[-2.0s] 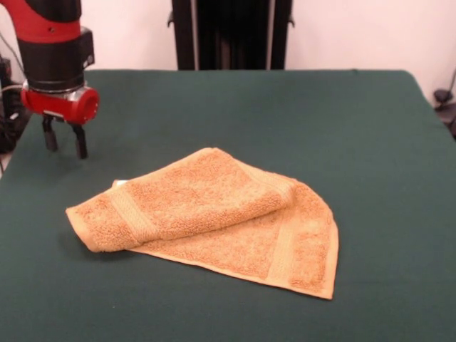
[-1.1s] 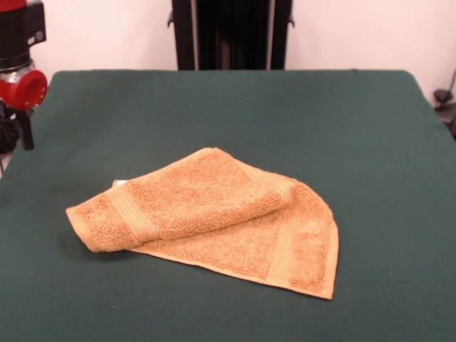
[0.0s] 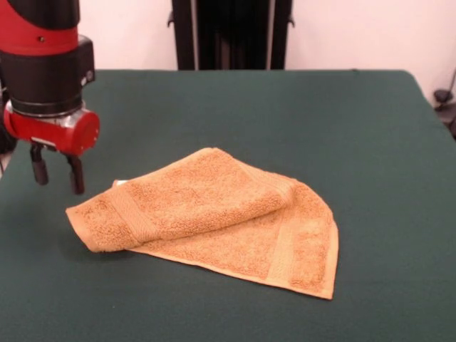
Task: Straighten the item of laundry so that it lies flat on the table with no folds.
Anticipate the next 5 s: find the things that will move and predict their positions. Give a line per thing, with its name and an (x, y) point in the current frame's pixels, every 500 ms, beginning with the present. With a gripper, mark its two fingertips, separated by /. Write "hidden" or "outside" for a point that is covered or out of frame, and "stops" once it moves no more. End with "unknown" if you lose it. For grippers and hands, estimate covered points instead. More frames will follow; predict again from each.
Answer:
gripper: (75, 193)/(50, 184) (67, 209)/(42, 200) (48, 229)/(23, 218) (67, 234)/(43, 224) (67, 232)/(42, 222) (52, 215)/(27, 204) (25, 187)/outside (37, 183)/(8, 171) (48, 185)/(19, 173) (54, 191)/(26, 180) (66, 204)/(40, 193)

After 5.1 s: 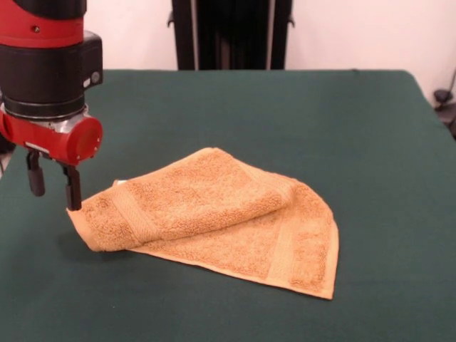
gripper: (69, 205)/(43, 193) (74, 206)/(49, 195) (78, 219)/(53, 208) (100, 231)/(76, 220) (101, 232)/(78, 221) (95, 227)/(95, 227) (92, 224)/(92, 224) (91, 225)/(67, 214) (87, 229)/(64, 217) (86, 231)/(62, 219) (83, 232)/(83, 232)

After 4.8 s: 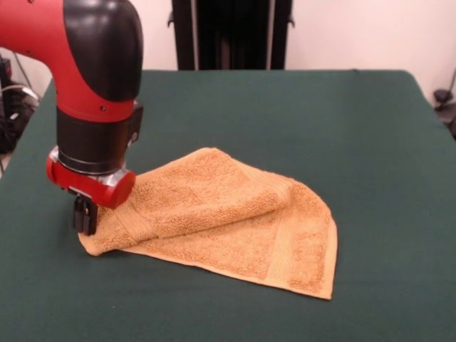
orange towel: (217, 220) (217, 220) (215, 221) (212, 222) (205, 224) (199, 225) (198, 226) stops
gripper: (86, 233)/(81, 230) (82, 232)/(82, 232) (78, 231)/(59, 221) (71, 239)/(48, 225) (62, 252)/(38, 237) (54, 262)/(54, 262) (52, 264)/(52, 264) (51, 246)/(51, 246) (23, 189)/(23, 189) (3, 158)/(3, 158) (33, 175)/(18, 163)

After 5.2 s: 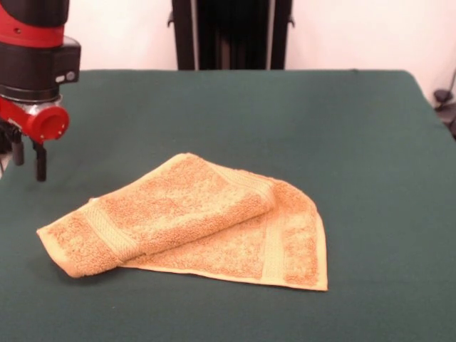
gripper: (37, 176)/(22, 164) (37, 172)/(21, 159) (34, 156)/(17, 144) (35, 162)/(17, 149) (35, 175)/(15, 162) (32, 189)/(12, 176) (35, 205)/(15, 192) (53, 222)/(31, 208) (76, 242)/(54, 228) (81, 265)/(60, 251) (80, 267)/(59, 253)

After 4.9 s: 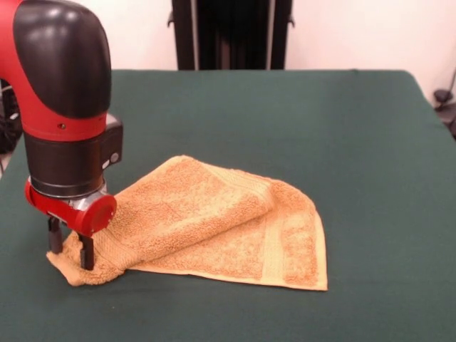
orange towel: (196, 228) (196, 229) (196, 229) (192, 222) (155, 206) (140, 199) (143, 199) (145, 197) (148, 193) (146, 195) (145, 197)
gripper: (80, 267)/(59, 253) (69, 264)/(69, 264) (69, 265)/(69, 264) (66, 224)/(66, 224) (20, 149)/(20, 149) (22, 119)/(21, 119) (59, 114)/(59, 114) (97, 98)/(97, 98) (122, 85)/(122, 85) (119, 79)/(111, 73) (110, 76)/(96, 64)

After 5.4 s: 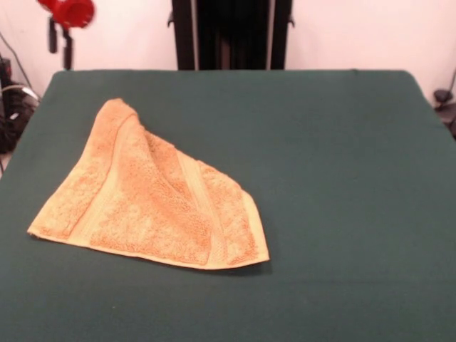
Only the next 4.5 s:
gripper: (68, 66)/(57, 53) outside outside outside outside outside outside outside outside (13, 194)/outside

